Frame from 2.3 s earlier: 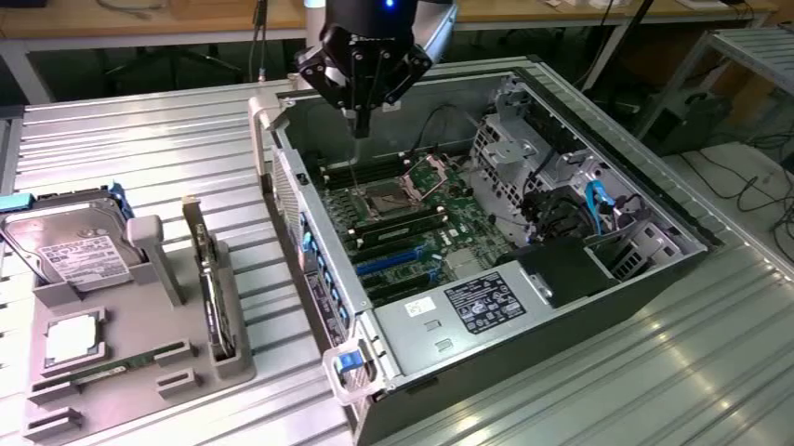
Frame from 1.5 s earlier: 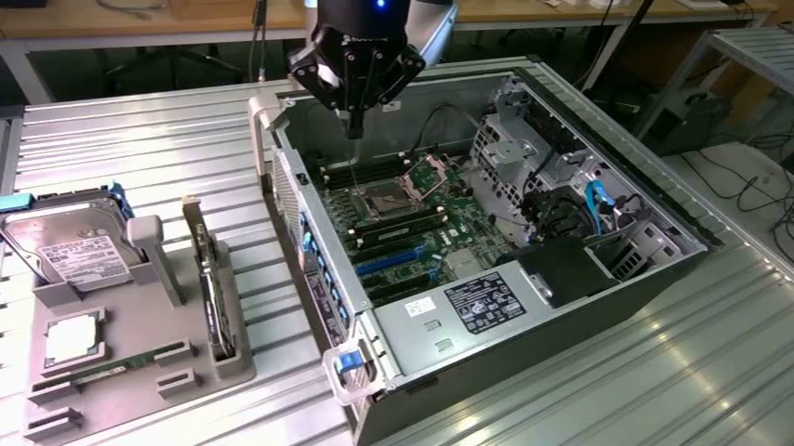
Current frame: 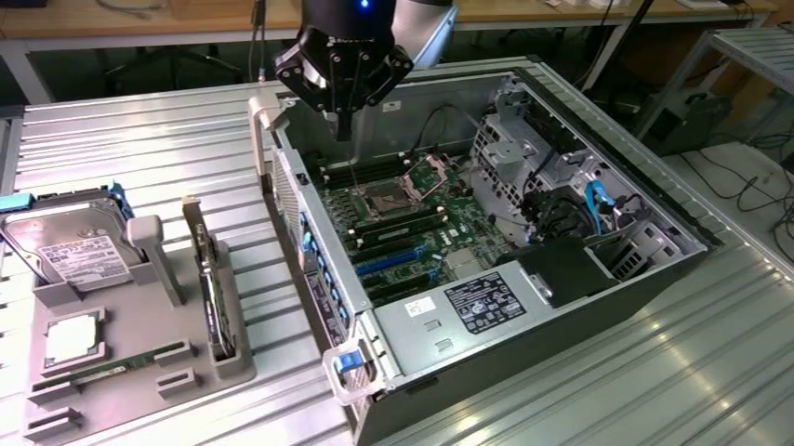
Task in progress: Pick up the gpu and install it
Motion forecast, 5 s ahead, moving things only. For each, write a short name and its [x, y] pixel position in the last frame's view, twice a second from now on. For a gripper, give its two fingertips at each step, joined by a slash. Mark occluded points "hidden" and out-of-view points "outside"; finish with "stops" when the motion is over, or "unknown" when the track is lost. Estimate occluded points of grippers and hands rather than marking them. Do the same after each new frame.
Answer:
gripper: [342, 135]/[342, 135] [339, 136]/[339, 136] [337, 136]/[336, 136] [334, 137]/[334, 137] [332, 137]/[332, 137] [329, 138]/[328, 138] [326, 138]/[325, 138] [319, 140]/[318, 140] [316, 140]/[315, 141] stops

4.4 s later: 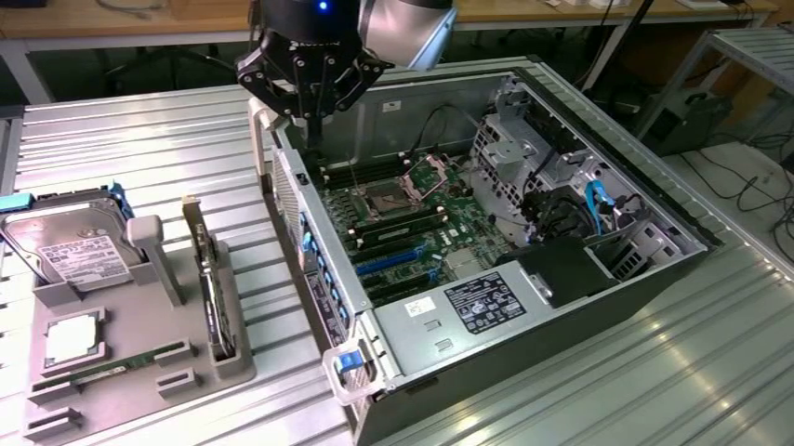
gripper: [314, 141]/[313, 141] [311, 142]/[310, 142] [307, 143]/[306, 143] [303, 144]/[303, 144] [300, 145]/[300, 145] [297, 146]/[297, 146] [294, 147]/[294, 147] [291, 148]/[291, 148] [288, 148]/[288, 149] [286, 149]/[285, 149] [282, 150]/[281, 150]

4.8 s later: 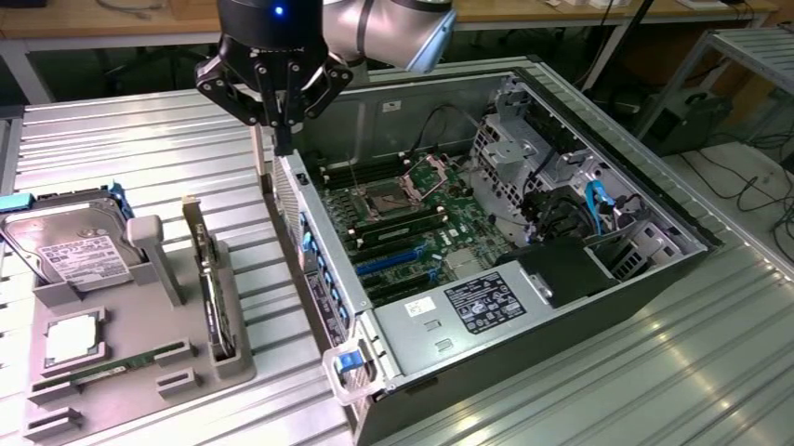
gripper: [284, 150]/[283, 150] [280, 151]/[280, 151] [276, 152]/[276, 152] [273, 152]/[272, 153] [269, 153]/[269, 154] [266, 154]/[265, 155] [263, 155]/[262, 156] [259, 157]/[258, 157] [251, 159]/[250, 159] [237, 163]/[236, 163] [228, 168]/[227, 168]

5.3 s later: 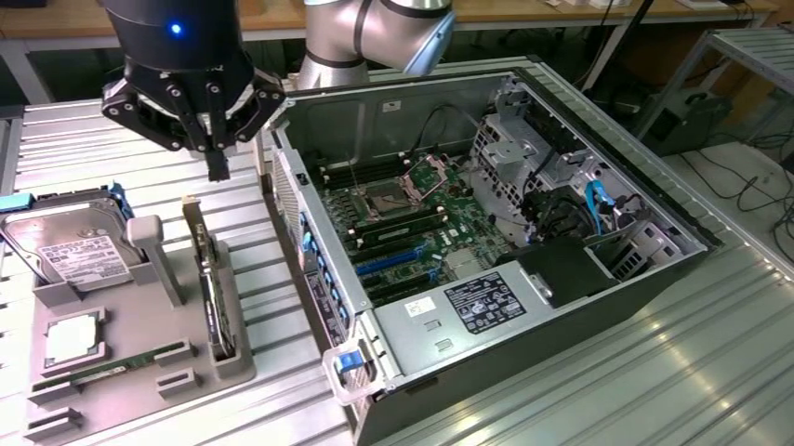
gripper: [220, 174]/[220, 174] [209, 180]/[209, 180] [198, 186]/[197, 186] [186, 193]/[185, 193] [174, 199]/[173, 199] [172, 199]/[171, 200] [172, 199]/[171, 200] [208, 197]/[136, 210] [209, 204]/[139, 217] [210, 207]/[140, 221] [211, 212]/[142, 225]

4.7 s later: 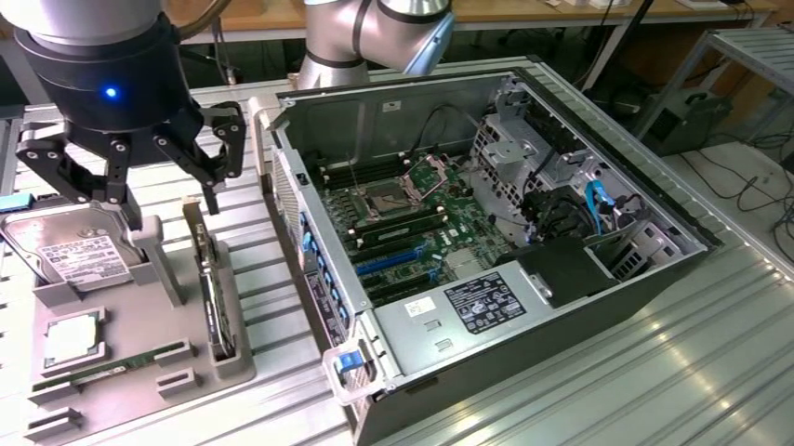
gripper: [210, 209]/[141, 223] [211, 214]/[143, 228] [213, 219]/[146, 233] [214, 224]/[148, 238] [216, 230]/[151, 245] [217, 235]/[153, 249] [218, 238]/[155, 253] [219, 240]/[156, 255] [220, 243]/[157, 258] [221, 246]/[159, 261] [221, 249]/[160, 264]

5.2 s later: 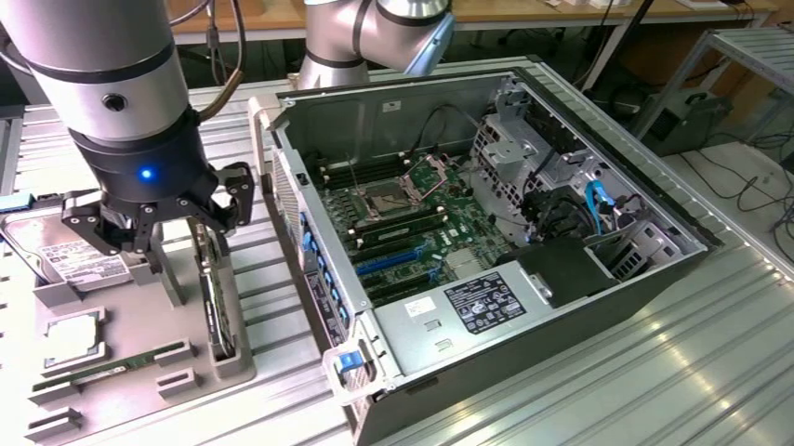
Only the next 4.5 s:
gripper: [222, 250]/[161, 265] [222, 253]/[163, 268] [223, 256]/[164, 271] [224, 258]/[165, 274] [225, 261]/[166, 276] [225, 264]/[168, 279] [227, 267]/[169, 282] [228, 271]/[171, 286] [229, 276]/[174, 291] [230, 280]/[176, 295]

